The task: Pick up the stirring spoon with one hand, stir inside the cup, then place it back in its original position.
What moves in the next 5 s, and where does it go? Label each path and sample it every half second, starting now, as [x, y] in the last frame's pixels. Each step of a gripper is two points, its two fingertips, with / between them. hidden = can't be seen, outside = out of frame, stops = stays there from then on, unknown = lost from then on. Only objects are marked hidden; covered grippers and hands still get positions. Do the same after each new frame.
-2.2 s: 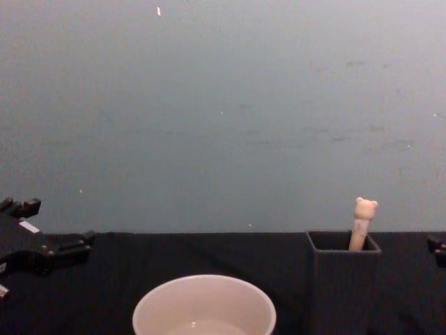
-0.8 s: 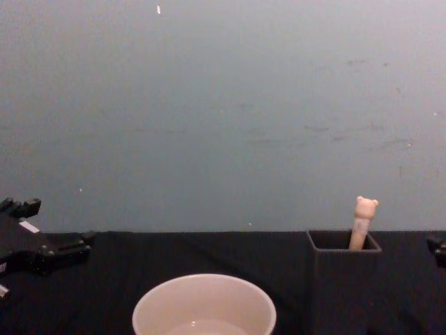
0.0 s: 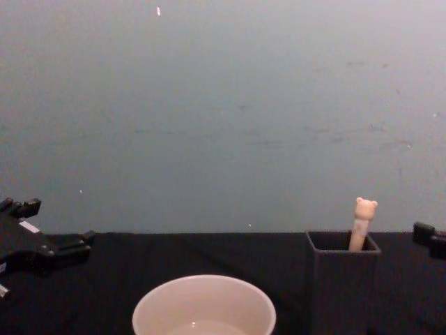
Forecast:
metal spoon with pink bear handle: [352, 267] [352, 267] [352, 267] [352, 267] [352, 267] [353, 267] [355, 266] [351, 260] [334, 239] [311, 211] [288, 183]
robot's right gripper: [420, 232]/outside [364, 217]/[405, 202] [340, 213]/[381, 205] [340, 215]/[380, 208] [339, 215]/[380, 208] [346, 213]/[371, 209] [356, 212]/[365, 211] [351, 207]/[360, 206] [360, 164]/[369, 164] [371, 85]/[379, 87] [312, 86]/[321, 87]

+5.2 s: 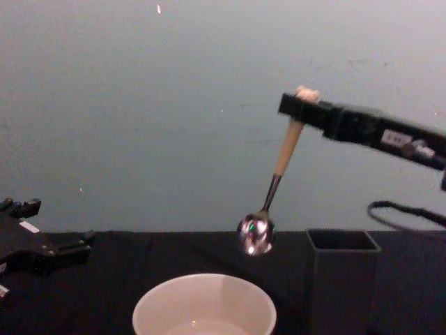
metal spoon with pink bear handle: [279, 172] [239, 242] [207, 273] [199, 271] [212, 266] [228, 282] [198, 300] [191, 278] [222, 268] [229, 284] [198, 282]
robot's right gripper: [285, 106]/[294, 107] [230, 174]/[240, 169] [192, 212]/[201, 204] [167, 216]/[177, 208] [204, 199]/[213, 193] [218, 219]/[227, 213] [181, 239]/[191, 232] [169, 216]/[179, 210] [207, 205]/[216, 200] [221, 220]/[230, 213] [181, 217]/[191, 211]

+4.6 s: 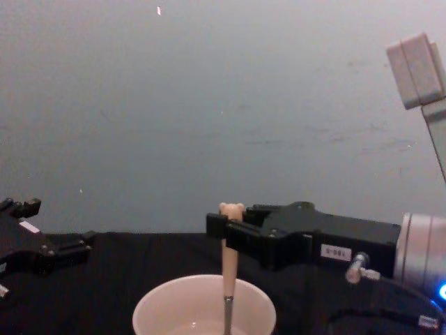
metal spoon with pink bear handle: [229, 289] [190, 281] [212, 262] [214, 258] [202, 264] [190, 269] [208, 271] [230, 264] [239, 222] [278, 174] [309, 185]
robot's right gripper: [213, 223]/[223, 217] [175, 213]/[185, 207] [191, 198]/[201, 193] [226, 198]/[236, 193] [195, 232]/[205, 225] [171, 210]/[182, 205] [208, 198]/[218, 194] [215, 201]/[225, 196] [232, 157]/[243, 155] [289, 91]/[299, 92] [359, 67]/[369, 68]

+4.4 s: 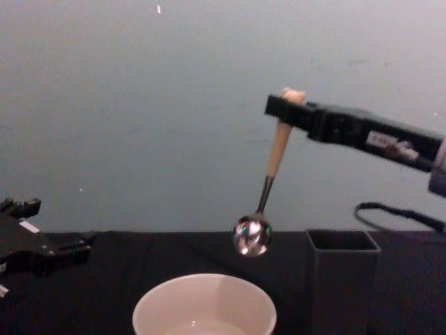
metal spoon with pink bear handle: [272, 172] [302, 183] [333, 194] [356, 208] [349, 236] [347, 251] [349, 254] [351, 261] [352, 267] stops
robot's right gripper: [276, 104]/[286, 104] [346, 67]/[355, 68] [376, 98]/[386, 98] [358, 147]/[367, 146] [347, 179]/[357, 179] [347, 194]/[356, 194] [348, 194]/[357, 193] [339, 193]/[361, 192] [330, 192]/[371, 191] [386, 124]/[442, 117] [409, 215]/outside

